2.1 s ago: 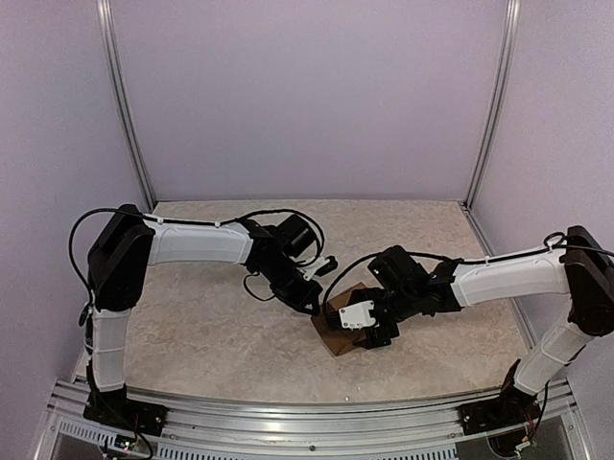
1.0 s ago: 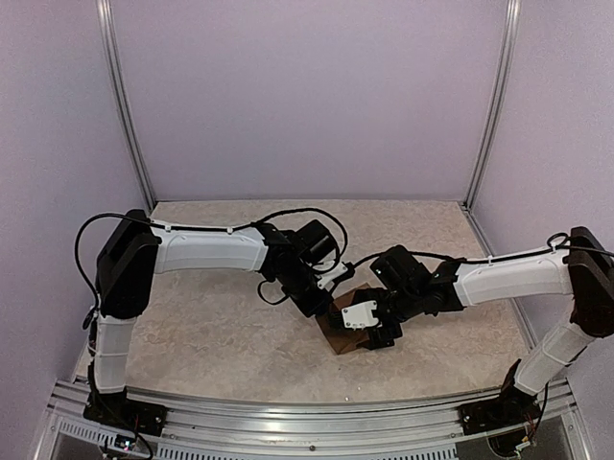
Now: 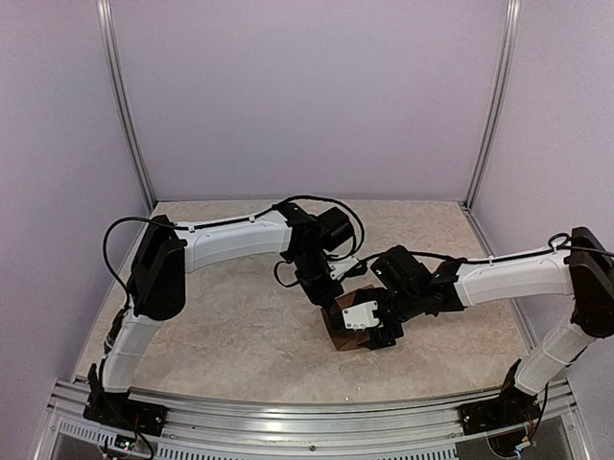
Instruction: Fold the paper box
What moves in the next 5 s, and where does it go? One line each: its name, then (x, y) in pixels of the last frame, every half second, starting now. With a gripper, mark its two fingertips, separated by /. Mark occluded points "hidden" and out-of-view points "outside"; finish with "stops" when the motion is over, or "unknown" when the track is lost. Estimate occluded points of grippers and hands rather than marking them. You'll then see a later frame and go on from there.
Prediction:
brown cardboard box: (351, 318) (351, 318) (350, 318) (349, 318) (348, 317) (347, 317) (350, 317) (357, 316) (364, 316) (369, 319) (371, 322)
robot's left gripper: (330, 307)/(330, 308) (332, 306)/(332, 307) (333, 304)/(335, 306) (332, 303)/(335, 307) (326, 287)/(332, 294) (297, 321)/(303, 325) (317, 326)/(321, 329) (332, 321)/(336, 324) (338, 318)/(342, 320) (334, 307)/(339, 310) (323, 305)/(326, 307)
robot's right gripper: (361, 347)/(353, 313) (360, 347)/(353, 313) (360, 346)/(353, 312) (360, 346)/(353, 312) (357, 346)/(350, 312) (357, 346)/(350, 312) (356, 346)/(350, 312) (354, 345)/(348, 312) (356, 342)/(350, 310) (376, 341)/(370, 305) (416, 300)/(417, 286)

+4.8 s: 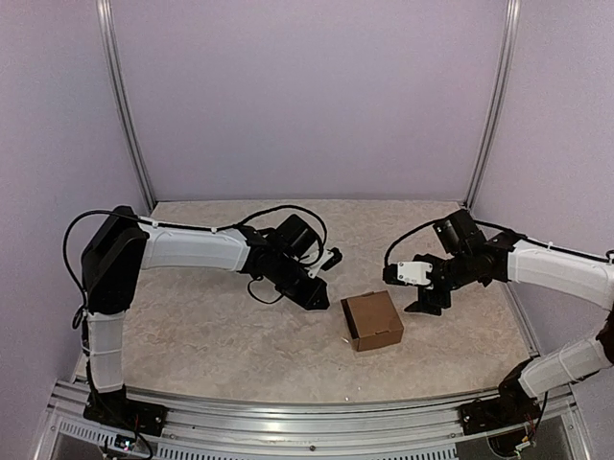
brown cardboard box: (372, 321) (368, 324) (364, 326) (362, 326) (360, 325) (355, 327) (352, 334) (352, 334) (356, 335) stops
robot's left gripper: (324, 305)/(327, 307) (343, 298)/(346, 300) (331, 299)/(334, 301) (324, 319)/(326, 321) (339, 320)/(341, 322) (327, 299)/(329, 300) (353, 302)/(355, 304) (303, 293)/(307, 296) (322, 354)/(324, 357) (331, 355)/(334, 358) (314, 348)/(316, 350)
robot's right gripper: (407, 309)/(407, 278) (408, 323)/(407, 316) (394, 329)/(393, 321) (392, 333)/(391, 325) (391, 341)/(389, 333) (385, 339)/(383, 330) (380, 334)/(379, 326) (384, 332)/(382, 322) (387, 351)/(384, 340) (390, 360)/(387, 350) (389, 355)/(386, 344)

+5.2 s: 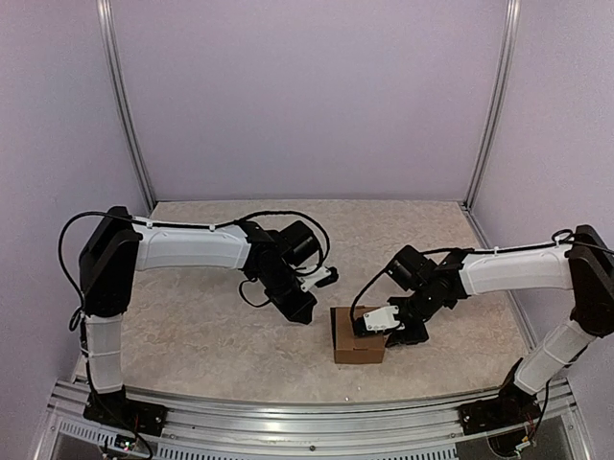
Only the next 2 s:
robot's left gripper: (307, 321)/(310, 323) (337, 315)/(338, 317) (298, 326)/(299, 328) (327, 334)/(329, 336) (314, 323)/(316, 325)

